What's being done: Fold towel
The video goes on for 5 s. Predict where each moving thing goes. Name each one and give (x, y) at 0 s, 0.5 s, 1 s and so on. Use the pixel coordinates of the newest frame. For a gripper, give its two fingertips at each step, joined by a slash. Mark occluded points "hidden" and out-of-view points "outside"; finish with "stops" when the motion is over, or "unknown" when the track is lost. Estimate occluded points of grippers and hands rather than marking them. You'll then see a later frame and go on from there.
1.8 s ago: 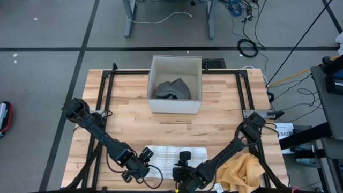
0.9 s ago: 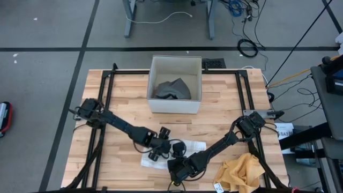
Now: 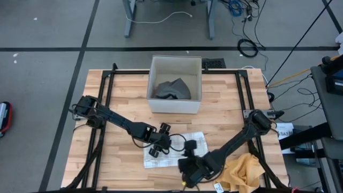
white plaid towel: (176, 151) (176, 151) (176, 151) (176, 150) (175, 150) (167, 153) (166, 153) stops
robot's left gripper: (170, 138)/(167, 145) (178, 145)/(175, 152) (182, 148)/(179, 156) (182, 149)/(179, 156) (181, 148)/(178, 156) (182, 148)/(179, 156) (177, 146)/(174, 154) (164, 145)/(161, 152) stops
robot's right gripper: (182, 160)/(181, 154) (198, 166)/(198, 161) (203, 163)/(204, 158) (204, 157)/(204, 153) (201, 151)/(201, 151) (179, 160)/(179, 160) (180, 163)/(180, 163) (179, 165)/(179, 165) (173, 168)/(173, 168) (169, 168)/(168, 165) (172, 170)/(172, 162)

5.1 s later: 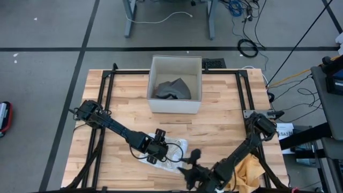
white plaid towel: (163, 153) (163, 153) (160, 153) (160, 154) (159, 156) (159, 156) (159, 155) (161, 151) (166, 145) (168, 145) (172, 147)
robot's left gripper: (165, 143)/(162, 150) (165, 143)/(162, 150) (163, 144)/(161, 151) (165, 152)/(161, 160) (167, 161)/(163, 169) (166, 162)/(163, 169) (165, 163)/(161, 170) (164, 166)/(160, 173) (164, 166)/(160, 173) (163, 163)/(159, 171) (154, 164)/(152, 172)
robot's right gripper: (177, 167)/(178, 159) (174, 157)/(177, 150) (167, 156)/(169, 150) (167, 158)/(169, 152) (168, 161)/(170, 155) (171, 151)/(173, 145) (170, 145)/(172, 140) (175, 141)/(177, 135) (177, 139)/(178, 133) (172, 158)/(172, 151) (181, 164)/(181, 158)

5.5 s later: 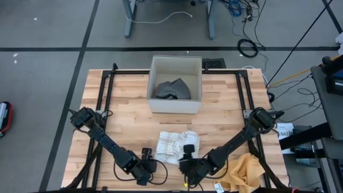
robot's left gripper: (154, 162)/(153, 171) (156, 164)/(154, 172) (156, 164)/(154, 172) (157, 160)/(157, 168) (160, 153)/(161, 161) (161, 152)/(162, 159) (162, 156)/(162, 156) (162, 155)/(162, 155) (162, 156)/(162, 156) (164, 158)/(164, 158) (176, 161)/(176, 161)
robot's right gripper: (179, 166)/(179, 160) (163, 166)/(162, 158) (158, 160)/(158, 155) (162, 155)/(162, 154) (164, 157)/(164, 157) (164, 157)/(164, 157) (165, 158)/(165, 157) (175, 164)/(176, 157) (186, 157)/(188, 153) (182, 159)/(183, 155) (180, 162)/(181, 158)

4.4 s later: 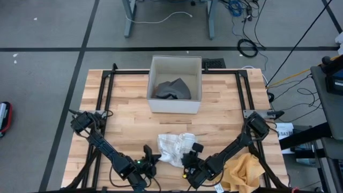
white plaid towel: (177, 150) (178, 153) (181, 154) (184, 158) (185, 158) (182, 159) (178, 159) (174, 160) (173, 159) (174, 158) (178, 157)
robot's left gripper: (162, 156)/(162, 156) (174, 162)/(174, 162) (180, 162)/(180, 162) (181, 165)/(181, 165) (181, 164)/(181, 164) (180, 168)/(180, 168) (181, 168)/(180, 168) (180, 168)/(179, 169) (183, 165)/(180, 169) (184, 161)/(181, 166) (183, 159)/(180, 163)
robot's right gripper: (183, 159)/(184, 155) (180, 162)/(181, 158) (179, 164)/(180, 160) (182, 172)/(182, 167) (195, 168)/(196, 164) (189, 162)/(190, 158) (187, 160)/(188, 156) (183, 163)/(184, 156) (180, 173)/(181, 165) (180, 172)/(181, 165) (183, 169)/(183, 169)

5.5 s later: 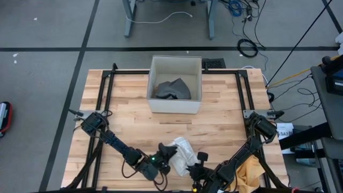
white plaid towel: (183, 156) (184, 157) (185, 157) (186, 158) (186, 158) (186, 158) (187, 157) (188, 153) (186, 154) (182, 150) (174, 130)
robot's left gripper: (178, 148)/(177, 151) (183, 139)/(182, 144) (184, 140)/(182, 146) (183, 140)/(182, 146) (183, 140)/(182, 146) (183, 141)/(182, 146) (183, 141)/(182, 146) (183, 141)/(182, 146) (184, 139)/(183, 145) (178, 135)/(178, 141) (164, 144)/(164, 150)
robot's right gripper: (187, 167)/(187, 167) (187, 168)/(187, 168) (191, 173)/(191, 172) (191, 183)/(190, 172) (192, 188)/(191, 178) (184, 178)/(182, 169) (188, 176)/(187, 168) (189, 165)/(188, 160) (187, 165)/(187, 164) (186, 163)/(186, 162) (180, 137)/(181, 136)

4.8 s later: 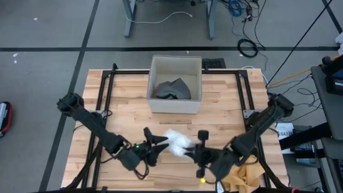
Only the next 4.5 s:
white plaid towel: (177, 143) (170, 110) (168, 77) (168, 79) (168, 82) (169, 85) (175, 83) stops
robot's left gripper: (168, 139)/(169, 145) (158, 149)/(159, 155) (156, 149)/(156, 156) (156, 149)/(156, 156) (156, 151)/(156, 158) (156, 150)/(156, 157) (157, 150)/(157, 157) (164, 150)/(163, 157) (178, 159)/(177, 166) (186, 160)/(184, 166)
robot's right gripper: (183, 151)/(183, 149) (178, 114)/(178, 113) (173, 75)/(174, 74) (167, 71)/(168, 70) (174, 78)/(175, 77) (178, 76)/(182, 72) (185, 83)/(189, 78) (200, 130)/(201, 122) (217, 168)/(216, 159) (229, 184)/(228, 175)

